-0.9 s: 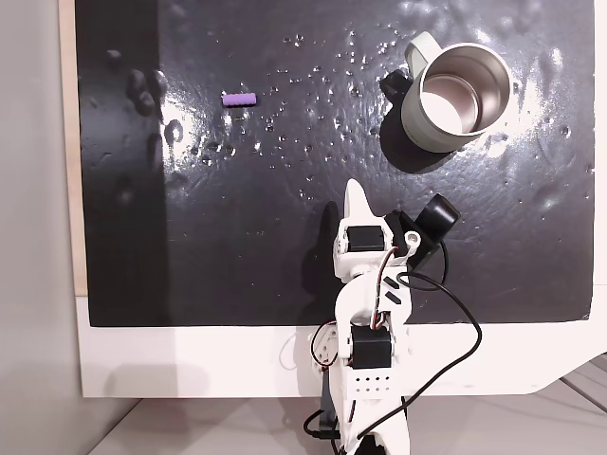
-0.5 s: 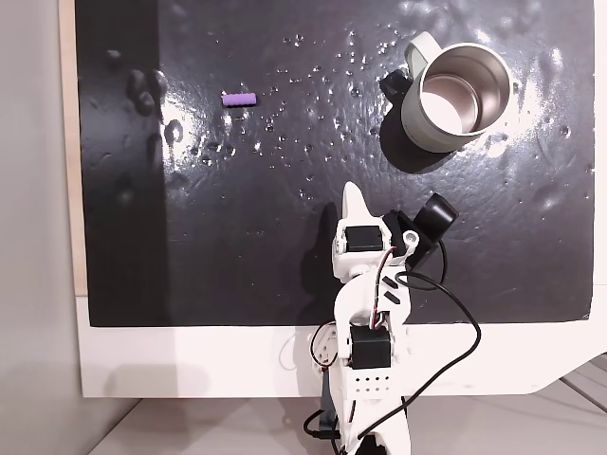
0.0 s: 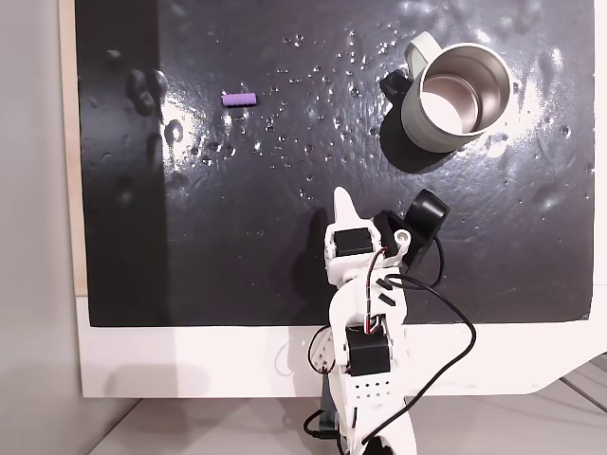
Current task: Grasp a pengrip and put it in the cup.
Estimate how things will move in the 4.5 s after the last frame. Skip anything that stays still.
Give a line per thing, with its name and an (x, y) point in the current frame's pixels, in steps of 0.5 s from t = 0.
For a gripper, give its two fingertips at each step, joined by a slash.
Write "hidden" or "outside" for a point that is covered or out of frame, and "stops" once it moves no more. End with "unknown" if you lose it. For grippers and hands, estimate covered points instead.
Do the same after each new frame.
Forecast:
purple pengrip: (239, 100) (239, 100) hidden hidden hidden hidden hidden hidden (358, 93) (446, 102)
gripper: (347, 191)/(347, 191) (311, 178)/(311, 178) (289, 124)/(289, 81) (269, 96)/(267, 58) (253, 115)/(248, 82) (249, 106)/(245, 80) (242, 106)/(242, 104) (233, 69)/(233, 67) (331, 96)/(331, 94) (462, 110)/(463, 108)

